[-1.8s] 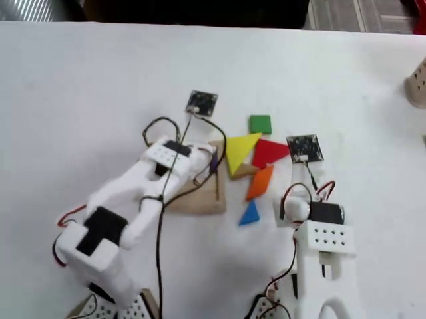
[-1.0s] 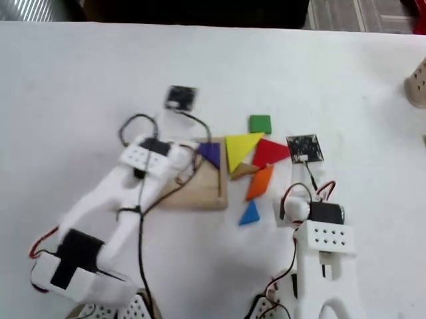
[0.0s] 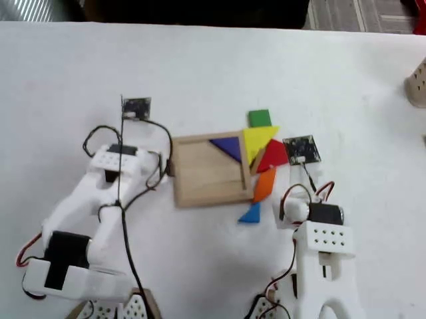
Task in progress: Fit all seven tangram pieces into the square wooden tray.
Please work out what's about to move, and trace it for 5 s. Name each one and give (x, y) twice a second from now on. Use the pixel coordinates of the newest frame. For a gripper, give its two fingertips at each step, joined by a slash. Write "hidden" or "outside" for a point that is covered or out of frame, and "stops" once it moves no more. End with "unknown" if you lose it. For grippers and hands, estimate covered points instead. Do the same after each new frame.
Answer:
square wooden tray: (211, 169) (219, 165) (218, 166) (211, 167) (204, 168) (196, 169) (189, 171) (183, 173) (176, 175) stops
purple triangle: (230, 146) (238, 144) (237, 144) (225, 143) (211, 142) (196, 141) (184, 144) (172, 147) (160, 150) (154, 152) hidden
red triangle: (278, 155) (286, 154) stops
left gripper: (141, 159)/(171, 165) (145, 157)/(179, 161) (156, 139)/(184, 144) (160, 138)/(182, 142) (161, 140)/(179, 143) (163, 143)/(176, 145) (175, 163)/(186, 166) (187, 183)/(197, 187) (200, 203)/(207, 209) (187, 185)/(195, 190) (151, 168)/(161, 171)

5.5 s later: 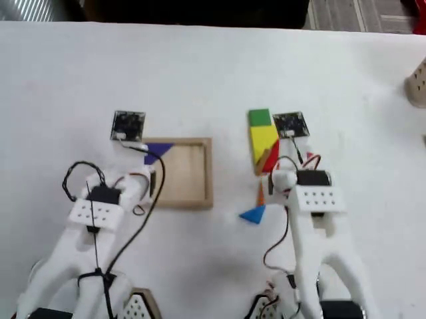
orange parallelogram: (269, 187) (269, 187) (267, 188) (270, 186) (268, 184) (211, 183) (184, 177) (182, 178) hidden hidden (184, 174)
left gripper: (133, 169)/(144, 171) (131, 168)/(155, 171) (128, 167)/(151, 169) (128, 167)/(150, 169) (124, 166)/(146, 169) (122, 166)/(144, 169) (122, 166)/(144, 169) (127, 166)/(149, 169) (155, 167)/(174, 170) (178, 169)/(196, 173) (171, 166)/(187, 171)
right gripper: (270, 171)/(289, 168) (260, 175)/(282, 173) (249, 178)/(274, 174) (261, 176)/(276, 173) (262, 170)/(278, 168) (202, 174)/(217, 167) (176, 170)/(191, 163) (184, 155)/(205, 148) (218, 161)/(239, 156) (244, 166)/(267, 162) (244, 166)/(267, 162)

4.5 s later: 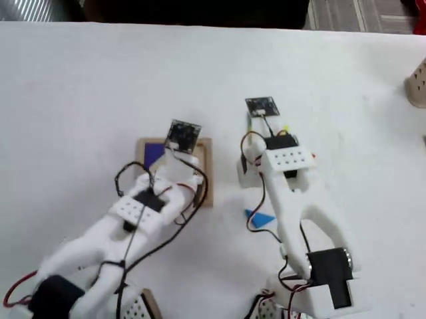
orange parallelogram: hidden (184, 174) (186, 173) hidden hidden hidden hidden hidden hidden (152, 180) (151, 181)
left gripper: (178, 169)/(196, 173) (171, 166)/(187, 171) (167, 162)/(185, 166) (180, 163)/(199, 167) (184, 161)/(202, 164) (187, 162)/(205, 165) (189, 163)/(207, 165) (169, 163)/(186, 165) (160, 162)/(178, 164) (151, 157)/(169, 158) (146, 157)/(164, 158)

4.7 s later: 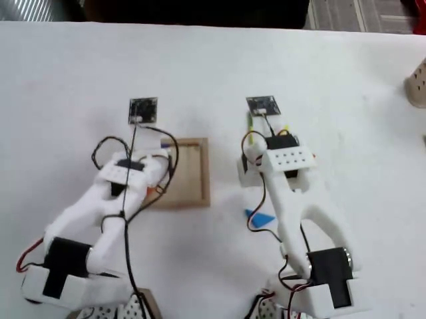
orange parallelogram: (152, 180) (150, 181) (148, 182) (147, 182) (147, 182) hidden hidden hidden hidden (144, 180) (145, 183)
left gripper: (148, 155)/(166, 156) (144, 158)/(162, 159) (141, 161)/(159, 162) (145, 163)/(162, 165) (149, 162)/(165, 165) (162, 166)/(179, 170) (165, 170)/(181, 173) (153, 169)/(169, 172) (131, 153)/(148, 156) (124, 133)/(140, 136) (132, 131)/(147, 133)

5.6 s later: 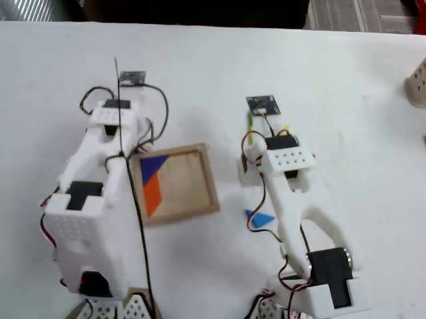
square wooden tray: (174, 184) (179, 190) (179, 190) (179, 190) (180, 190) (182, 191) (196, 195) (206, 199) stops
purple triangle: (150, 167) (152, 175) (152, 175) (152, 175) (152, 175) (155, 175) (171, 177) (183, 178) stops
orange parallelogram: (152, 195) (158, 203) (158, 203) (158, 203) (158, 203) (161, 203) (172, 205) (182, 207) stops
left gripper: (136, 148)/(149, 150) (146, 156)/(160, 158) (114, 149)/(131, 151) (103, 148)/(120, 149) (92, 147)/(108, 147) (83, 147)/(99, 146) (83, 147)/(99, 146) (83, 147)/(99, 146) (90, 149)/(106, 148) (106, 152)/(122, 154) (111, 153)/(127, 155)
right gripper: (245, 166)/(268, 162) (245, 166)/(268, 162) (231, 167)/(252, 161) (221, 170)/(240, 163) (210, 173)/(228, 166) (204, 175)/(221, 168) (218, 176)/(236, 169) (234, 176)/(252, 171) (260, 174)/(277, 171) (280, 174)/(298, 174) (285, 173)/(303, 174)

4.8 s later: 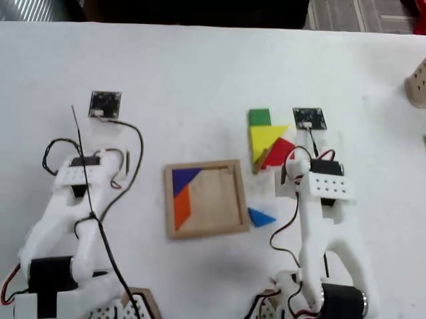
left gripper: (111, 152)/(126, 154) (112, 154)/(127, 156) (116, 156)/(131, 158) (114, 156)/(129, 158) (113, 156)/(128, 158) (113, 156)/(128, 158) (113, 156)/(128, 158) (109, 155)/(124, 156) (97, 149)/(113, 150) stops
right gripper: (284, 173)/(302, 174) (286, 173)/(305, 174) (286, 174)/(305, 175) (287, 176)/(306, 176) (288, 176)/(306, 177) (286, 176)/(305, 177) (285, 176)/(304, 177) (294, 172)/(314, 174) (292, 158)/(313, 160) (264, 175)/(284, 173) (258, 183)/(274, 179)

